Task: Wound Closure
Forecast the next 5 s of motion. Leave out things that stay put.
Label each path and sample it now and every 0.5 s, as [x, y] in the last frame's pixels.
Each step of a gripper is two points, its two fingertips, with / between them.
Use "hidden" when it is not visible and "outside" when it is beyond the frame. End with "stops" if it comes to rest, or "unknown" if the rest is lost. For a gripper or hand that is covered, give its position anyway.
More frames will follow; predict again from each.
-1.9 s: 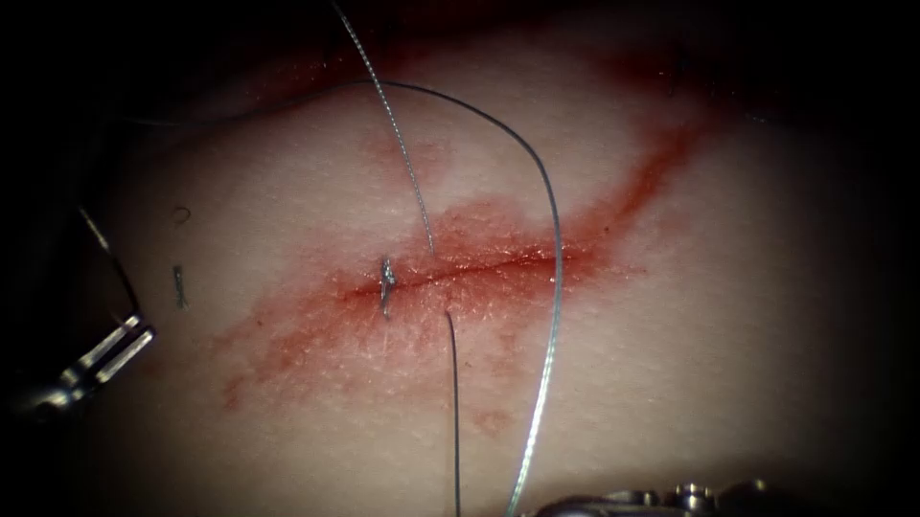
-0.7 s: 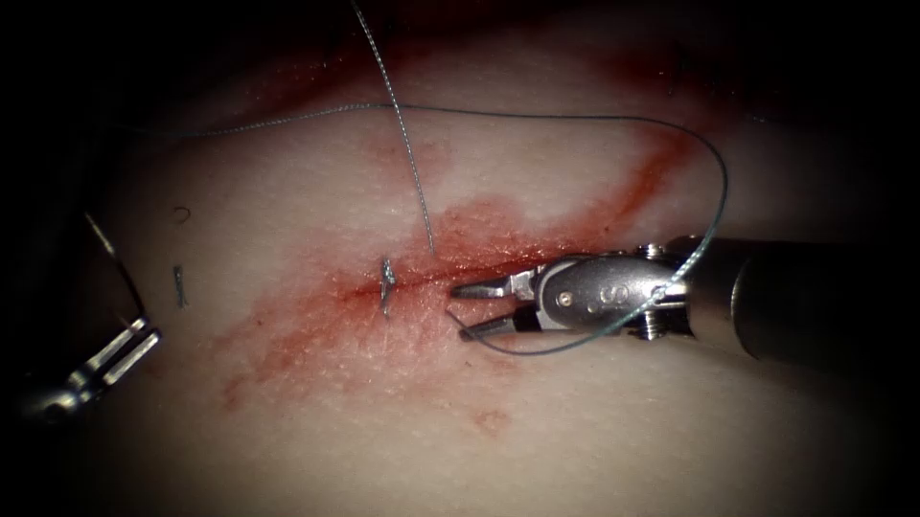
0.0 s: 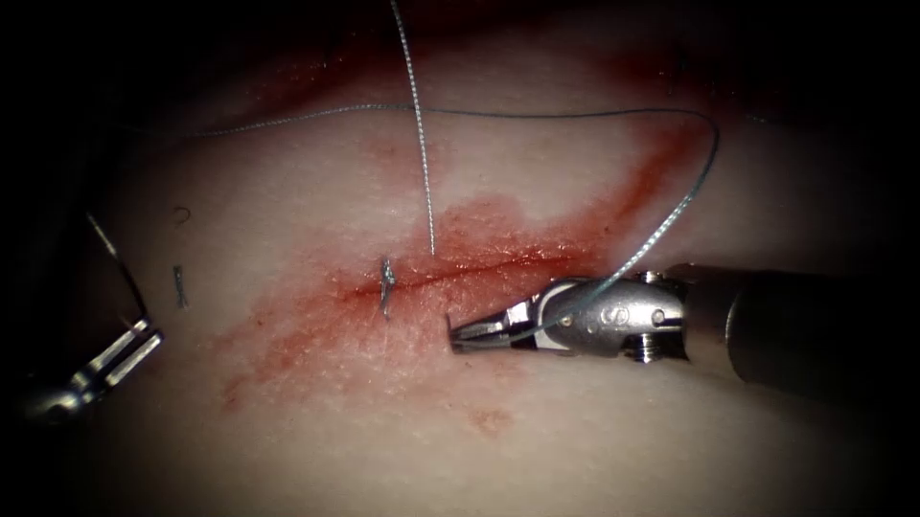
blue-green suture thread: [463, 178] [466, 201] [460, 238] [466, 254] [517, 245] [517, 235] [516, 223] [516, 226] [521, 254] [525, 274] [527, 267]
curved suture needle: [125, 276] [134, 277] [135, 278] [138, 279] [140, 280] stops
left gripper: [144, 323]/[158, 337] [152, 325]/[167, 339] [154, 325]/[168, 339] [157, 326]/[171, 341] [158, 328]/[173, 342] stops
right gripper: [451, 333]/[453, 345] [461, 404]/[464, 416] [467, 491]/[471, 501] [479, 495]/[491, 512] [486, 383]/[525, 464] [480, 293]/[507, 360] [456, 310]/[468, 343] [449, 348]/[452, 361] [468, 417]/[472, 430] [484, 452]/[488, 470] [492, 349]/[492, 396]

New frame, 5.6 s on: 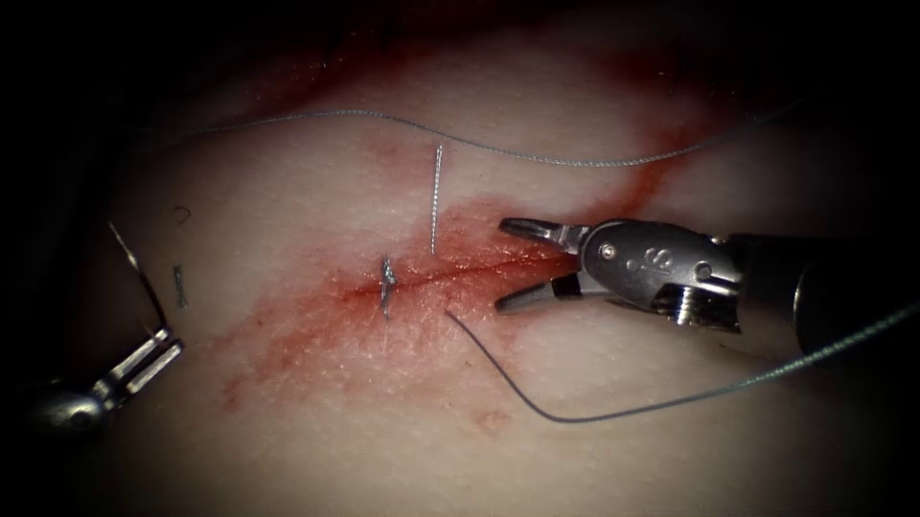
blue-green suture thread: [529, 258] [525, 244] [516, 224] [512, 214] [520, 223] [529, 238] [529, 242] [528, 245] [523, 247] stops
curved suture needle: [148, 283] [152, 284] [152, 284] [152, 284] [152, 284] [152, 284] [153, 284] [161, 289] [179, 310] [195, 358] [195, 358]
left gripper: [165, 332]/[180, 346] [170, 333]/[184, 348] [170, 333]/[184, 348] [170, 333]/[184, 348] [170, 333]/[184, 348] [170, 333]/[184, 348] [171, 333]/[185, 348] [179, 337]/[193, 352] [178, 341]/[206, 380] [148, 323]/[233, 459] [321, 329]/[393, 466]
right gripper: [500, 225]/[496, 306] [447, 190]/[418, 228] [422, 178]/[409, 197] [411, 170]/[404, 193] [475, 193]/[467, 246] [561, 296]/[576, 363] [498, 443]/[526, 489] [391, 421]/[402, 428] [413, 205]/[413, 226] [615, 108]/[615, 125] [701, 105]/[701, 121]

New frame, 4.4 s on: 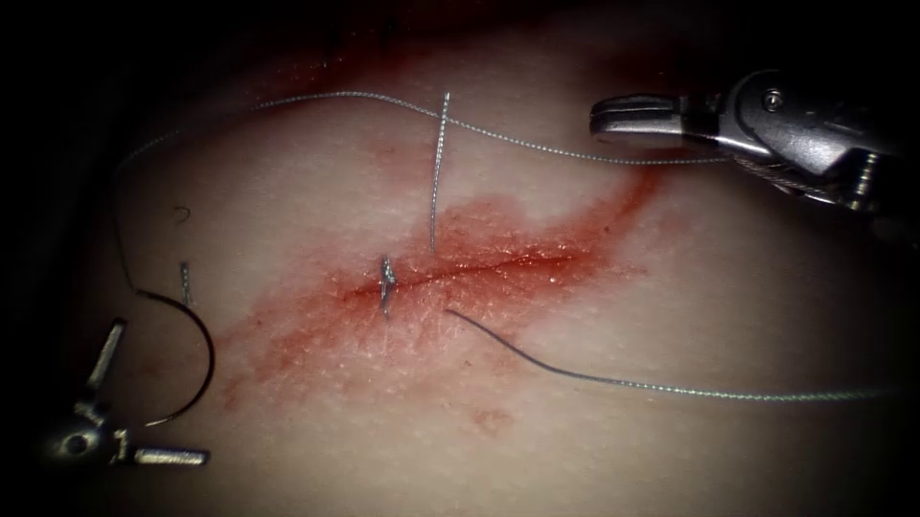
blue-green suture thread: [517, 247] [517, 247] [517, 247] [517, 250] [515, 258] [497, 285] [489, 296] [487, 296] [481, 298] [477, 296] [475, 287]
left gripper: [119, 323]/[206, 458] [264, 325]/[342, 461] [549, 345]/[595, 487] [684, 336]/[712, 471] [733, 398]/[739, 415] [585, 436]/[589, 454] [500, 447]/[503, 466] [493, 437]/[496, 475] [497, 410]/[501, 495] [508, 390]/[512, 512] [549, 399]/[552, 512]
right gripper: [592, 109]/[592, 126] [707, 103]/[707, 119] [676, 113]/[676, 129] [641, 126]/[641, 141] [637, 125]/[637, 139] [554, 205]/[567, 250] [424, 297]/[462, 383] [354, 326]/[392, 396] [350, 317]/[370, 357] [349, 295]/[353, 312] [355, 241]/[358, 257]

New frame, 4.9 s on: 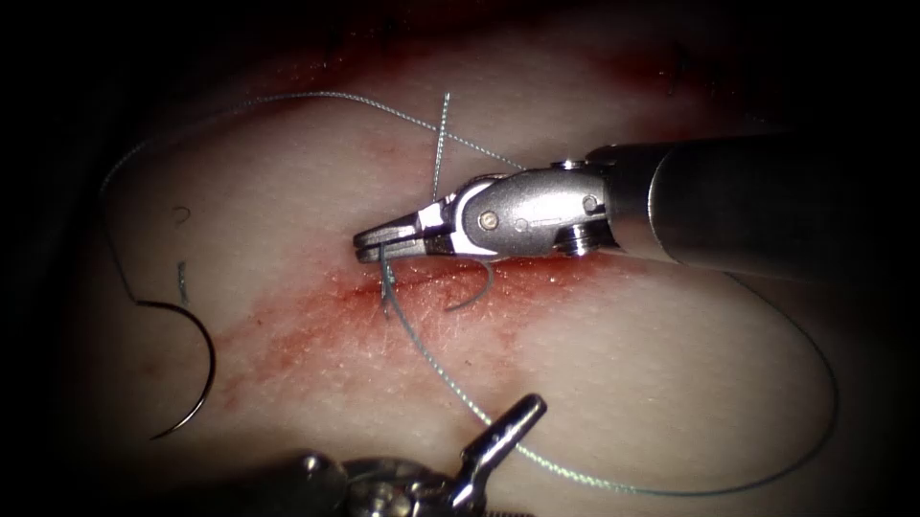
blue-green suture thread: [474, 287] [477, 284] [476, 284] [477, 284] [377, 304] [372, 300] [367, 295] [375, 285] [388, 270] [410, 261] [423, 263]
left gripper: [539, 399]/[543, 515] [591, 398]/[585, 493] [615, 432]/[621, 447] [602, 438]/[608, 454] [217, 493]/[226, 506] [211, 454]/[220, 468] [204, 416]/[214, 431] [235, 379]/[244, 395] [284, 331]/[292, 348] [368, 304]/[376, 320] [418, 312]/[425, 329]
right gripper: [355, 240]/[358, 256] [356, 246]/[359, 261] [359, 238]/[362, 254] [361, 241]/[364, 257] [405, 266]/[407, 280] [426, 224]/[436, 275] [447, 182]/[466, 270] [439, 185]/[444, 215] [408, 226]/[411, 240] [383, 226]/[385, 241] [369, 208]/[371, 237]

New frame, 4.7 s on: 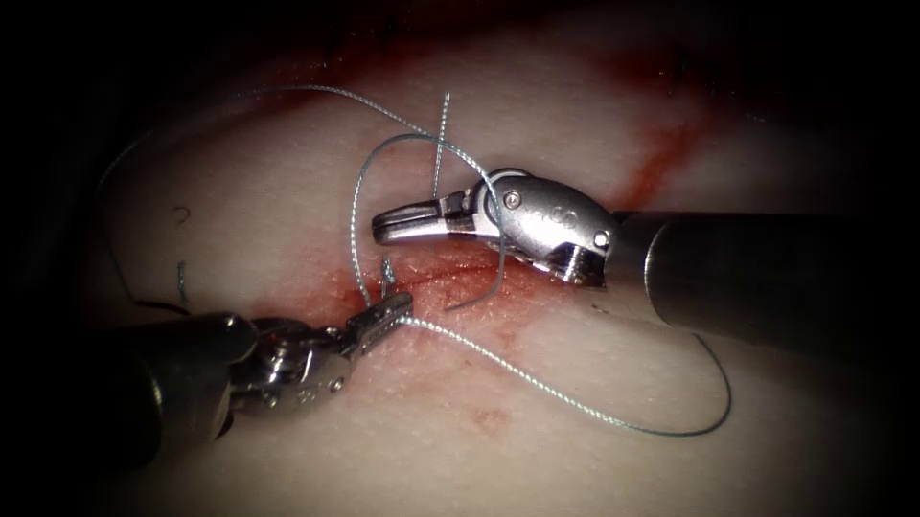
blue-green suture thread: [420, 258] [426, 265] [432, 272] [435, 273] [423, 253] [411, 250] [396, 248] [394, 252] [397, 253] [399, 248] [401, 241]
left gripper: [405, 296]/[413, 312] [426, 324]/[433, 340] [447, 351]/[453, 368] [445, 353]/[449, 370] [348, 250]/[351, 269] [373, 203]/[375, 221] [354, 206]/[356, 222] [337, 243]/[339, 258] [333, 246]/[335, 261] [340, 238]/[341, 254] [352, 241]/[353, 256]
right gripper: [374, 221]/[375, 237] [365, 200]/[368, 237] [357, 178]/[361, 237] [354, 181]/[363, 256] [372, 283]/[402, 353] [372, 324]/[418, 384] [362, 296]/[406, 360] [363, 244]/[401, 315] [365, 236]/[402, 306] [363, 246]/[400, 315] [363, 251]/[400, 320]

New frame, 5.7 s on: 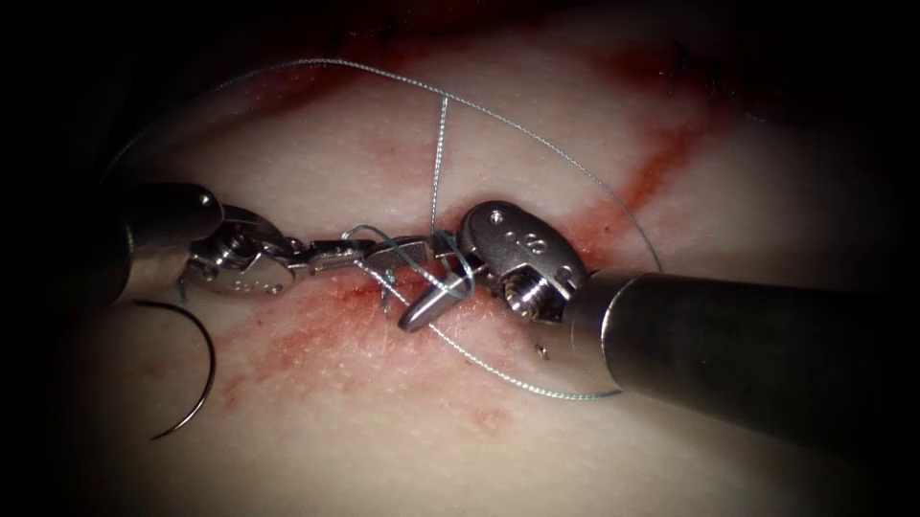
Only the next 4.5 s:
blue-green suture thread: [405, 233] [408, 236] [416, 240] [423, 231] [427, 221] [428, 220] [421, 219] [408, 236] [415, 230] [428, 213]
curved suture needle: [197, 368] [197, 368] [197, 368] [197, 368] [197, 368] [197, 368] [197, 368] [197, 368] [190, 358] [184, 349]
left gripper: [369, 244]/[371, 258] [404, 262]/[407, 279] [430, 301]/[431, 317] [445, 287]/[446, 304] [453, 263]/[453, 279] [454, 261]/[454, 276] [426, 250]/[427, 267] [373, 190]/[374, 207] [358, 77]/[360, 85] [367, 0]/[369, 0]
right gripper: [362, 258]/[401, 327] [353, 221]/[382, 293] [396, 205]/[412, 269] [432, 192]/[429, 237] [439, 177]/[421, 208] [417, 170]/[407, 185] [407, 195]/[405, 204] [422, 255]/[419, 266] [430, 302]/[425, 314] [430, 320]/[424, 335]

